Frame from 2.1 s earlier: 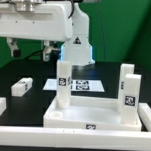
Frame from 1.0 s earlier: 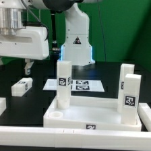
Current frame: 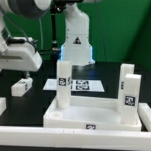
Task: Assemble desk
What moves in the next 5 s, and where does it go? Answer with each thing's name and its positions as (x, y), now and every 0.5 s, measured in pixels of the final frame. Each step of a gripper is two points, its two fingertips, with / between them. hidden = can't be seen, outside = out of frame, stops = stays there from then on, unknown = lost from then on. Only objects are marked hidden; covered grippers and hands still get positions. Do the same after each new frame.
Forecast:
white table leg: (22, 87) (22, 87) (22, 87) (22, 87) (22, 87) (22, 87) (22, 87) (21, 78) (20, 68) (19, 63) (14, 67)
gripper: (4, 76)/(24, 78) (5, 79)/(25, 81) (6, 79)/(25, 81) (8, 81)/(28, 82) (7, 84)/(27, 86) (7, 88)/(27, 90) (13, 89)/(21, 89) (12, 78)/(22, 78) (10, 73)/(20, 73) (10, 60)/(20, 60) (5, 59)/(16, 60)

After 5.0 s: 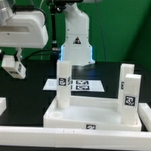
white table leg: (14, 67) (17, 68) (22, 70) (34, 73) (41, 74) (48, 73) (43, 73) (43, 75) (51, 78) (57, 81) (58, 87)
gripper: (5, 59)/(16, 60) (11, 52)/(23, 52) (18, 51)/(31, 51) (24, 54)/(38, 55) (47, 53)/(62, 53) (44, 47)/(58, 49) (42, 47)/(56, 49) (40, 50)/(55, 50) (44, 50)/(59, 51) (52, 58)/(66, 58) (52, 64)/(66, 64)

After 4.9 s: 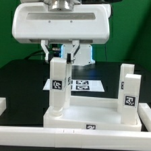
white table leg: (58, 86) (56, 89) (54, 90) (53, 91) (52, 92) (52, 92) (52, 92) (52, 92) (52, 92) (51, 92) (53, 92)
white tabletop with attached legs: (93, 114) (92, 114) (91, 114) (90, 114) (90, 114) (90, 114) (90, 114) (90, 114) (90, 114) (90, 114) (92, 114)
gripper: (52, 63)/(66, 63) (50, 65)/(64, 65) (50, 70)/(64, 71) (49, 70)/(63, 71) (37, 67)/(67, 68) (37, 62)/(68, 62) (41, 67)/(71, 65) (42, 71)/(72, 68) (34, 75)/(65, 75) (38, 78)/(61, 78) (43, 78)/(57, 78)

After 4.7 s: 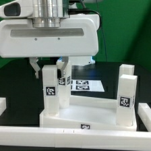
white table leg: (51, 92) (55, 92) (59, 92) (62, 92) (63, 93) (64, 93) stops
white tabletop with attached legs: (90, 114) (94, 114) (98, 114) (101, 114) stops
gripper: (42, 78)/(58, 78) (44, 78)/(57, 78) (47, 78)/(57, 79) (55, 78)/(60, 80) (59, 78)/(60, 80) (55, 78)/(67, 81) (54, 79)/(79, 79) (50, 81)/(80, 79) (48, 81)/(78, 79) (56, 81)/(70, 80) (58, 81)/(70, 82)

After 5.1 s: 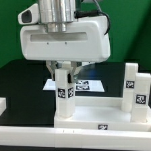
gripper: (59, 81)/(70, 82) (63, 81)/(69, 84) (63, 81)/(69, 84) (57, 81)/(76, 85) (53, 81)/(82, 82) (52, 83)/(83, 82) (59, 83)/(76, 83) (60, 83)/(74, 83) (60, 83)/(72, 84) (61, 83)/(69, 85) (62, 82)/(72, 86)

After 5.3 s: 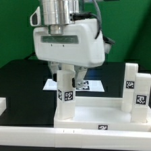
gripper: (59, 82)/(75, 86) (54, 83)/(82, 85) (53, 85)/(84, 84) (53, 86)/(83, 84) (61, 86)/(74, 84) (61, 85)/(74, 85) (60, 85)/(73, 86) (63, 84)/(71, 87) (62, 84)/(73, 88) (58, 84)/(83, 88) (55, 86)/(86, 86)

